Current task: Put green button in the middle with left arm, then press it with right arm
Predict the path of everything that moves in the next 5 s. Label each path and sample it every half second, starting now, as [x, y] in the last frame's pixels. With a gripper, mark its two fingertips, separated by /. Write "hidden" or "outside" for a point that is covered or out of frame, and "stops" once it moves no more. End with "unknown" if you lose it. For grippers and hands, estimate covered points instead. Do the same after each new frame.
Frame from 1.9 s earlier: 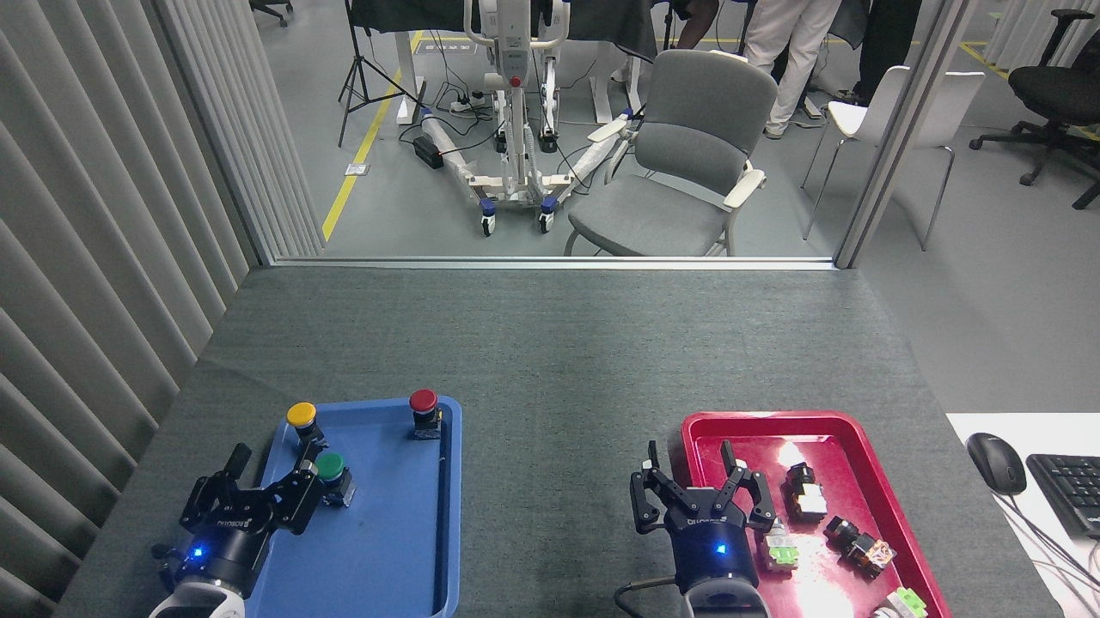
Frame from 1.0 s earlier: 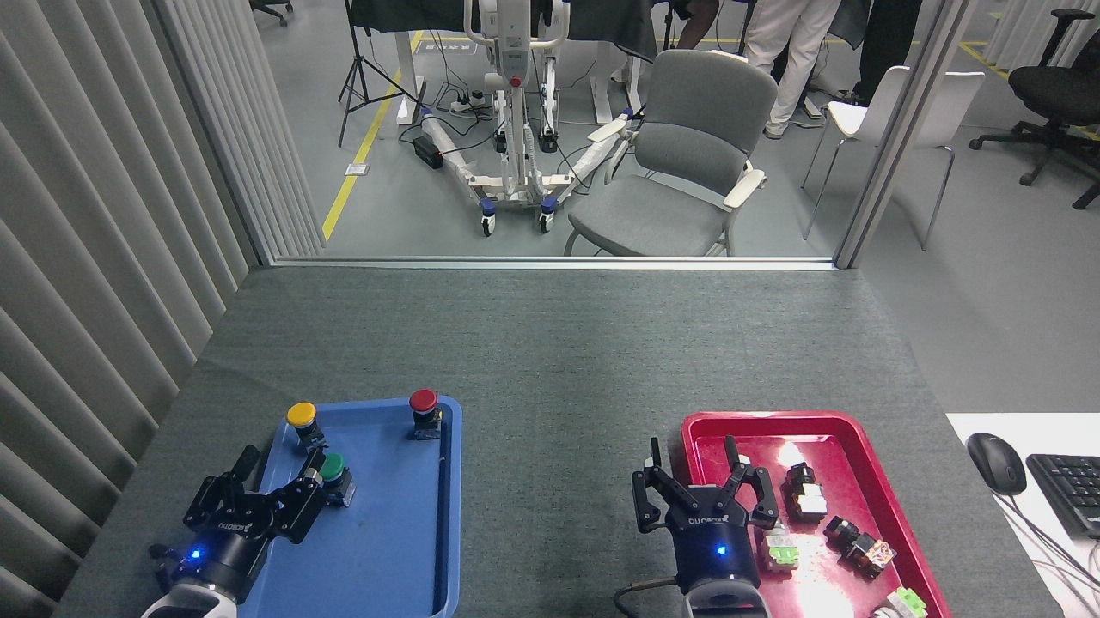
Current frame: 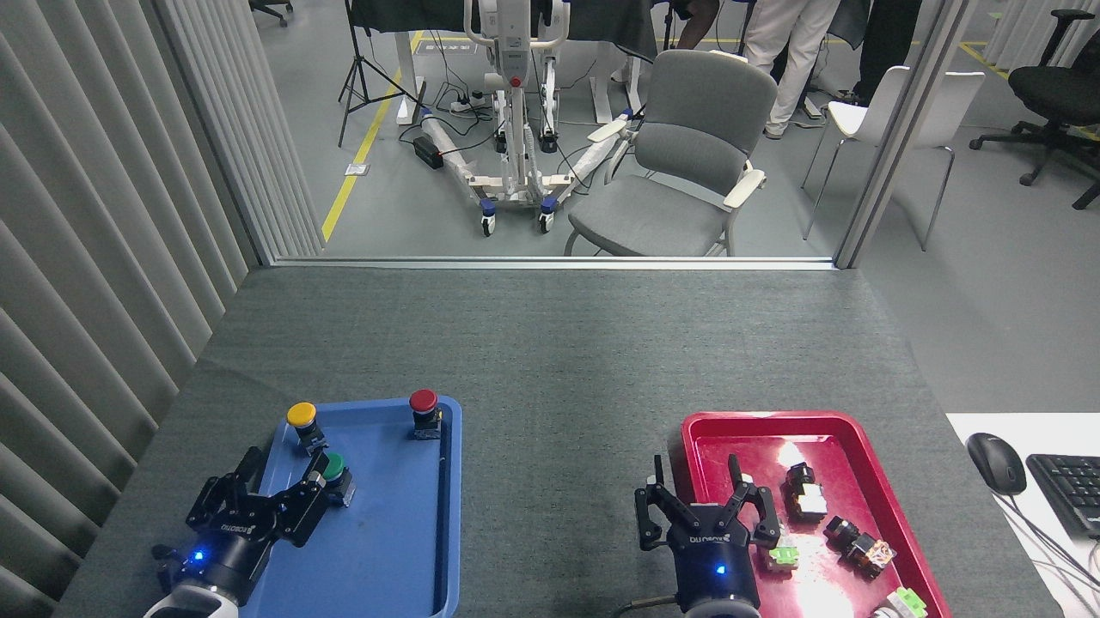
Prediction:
green push button: [333, 479] [333, 479] [333, 479] [333, 479] [333, 479] [333, 479] [333, 479] [332, 479] [331, 478] [393, 509] [476, 532]
robot's left gripper: [261, 444]/[320, 449] [263, 443]/[323, 450] [215, 450]/[280, 460] [279, 506]/[348, 521] [306, 491]/[370, 506] [309, 477]/[371, 487] [306, 463]/[365, 467] [337, 464]/[351, 466] [343, 462]/[343, 462] [408, 485]/[408, 485] [499, 523]/[499, 523]
robot's right gripper: [728, 457]/[660, 458] [734, 450]/[663, 451] [736, 454]/[664, 455] [739, 427]/[666, 425] [743, 429]/[669, 426] [746, 436]/[672, 433] [755, 441]/[680, 439] [762, 442]/[687, 440] [761, 446]/[688, 443] stops

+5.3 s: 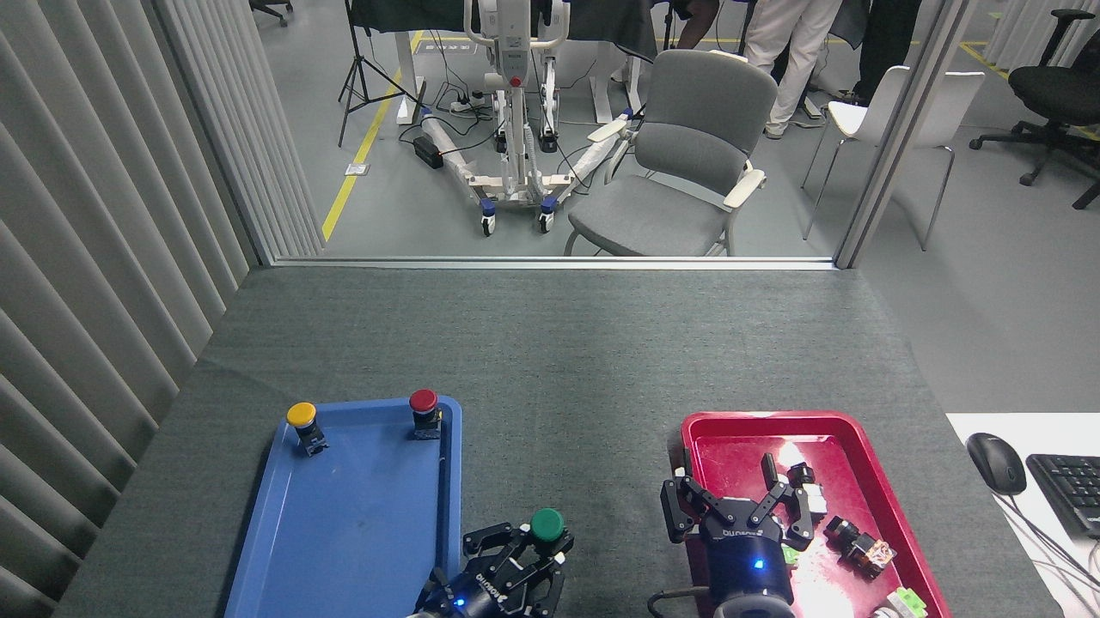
green push button: [545, 537] [584, 524] [571, 523] [564, 522] [564, 522] [564, 522] hidden hidden hidden [564, 522] [564, 522]
robot's left gripper: [564, 522]/[564, 522] [598, 508]/[598, 508] [565, 496]/[601, 519] [527, 487]/[588, 514] [509, 501]/[568, 532] [333, 482]/[396, 495] [209, 447]/[272, 438] [233, 461]/[299, 454] stops
robot's right gripper: [761, 455]/[689, 451] [763, 449]/[691, 444] [761, 449]/[690, 444] [765, 448]/[691, 444] [746, 447]/[673, 446] [679, 437]/[613, 444] [553, 442]/[550, 443] [532, 457]/[532, 457] [534, 482]/[534, 482] [550, 480]/[550, 480] [559, 484]/[559, 484]

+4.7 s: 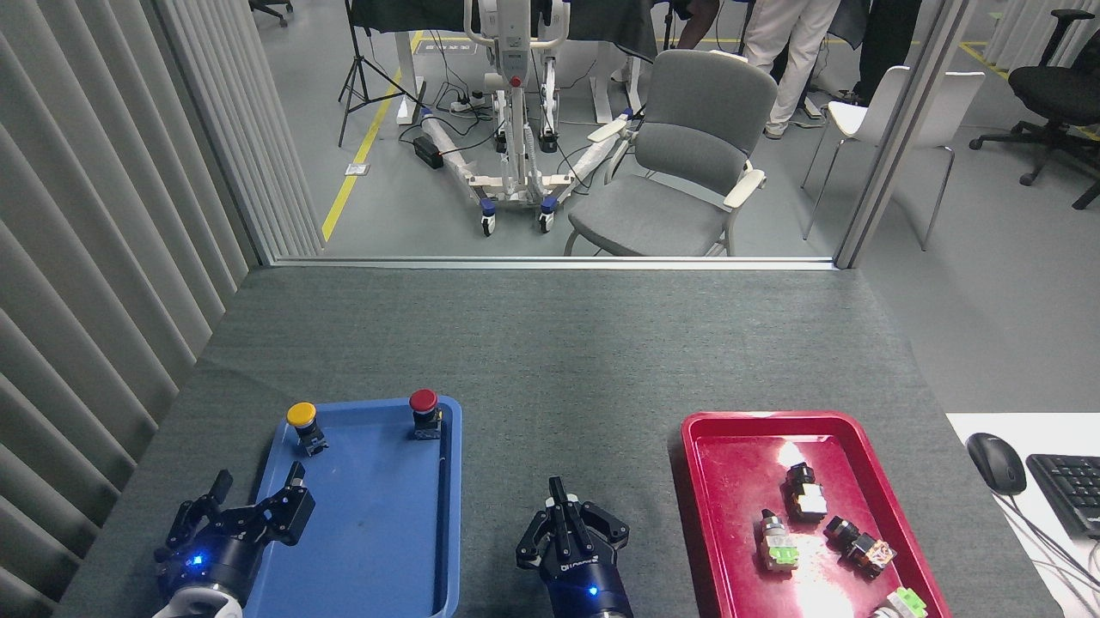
robot's left gripper: [230, 468]/[296, 459] [226, 470]/[293, 461] [223, 471]/[290, 462] [224, 473]/[291, 464] [223, 455]/[290, 449] [211, 445]/[278, 437] [219, 456]/[290, 442] [238, 465]/[310, 455] [278, 457]/[349, 454] [282, 449]/[352, 447] [298, 450]/[367, 448]
robot's right gripper: [554, 481]/[554, 481] [570, 489]/[570, 489] [575, 495]/[575, 495] [587, 469]/[561, 473] [619, 471]/[548, 480] [677, 508]/[601, 512] [731, 505]/[654, 501] [745, 511]/[668, 504] [782, 516]/[705, 504] [784, 508]/[707, 495] [767, 492]/[692, 482]

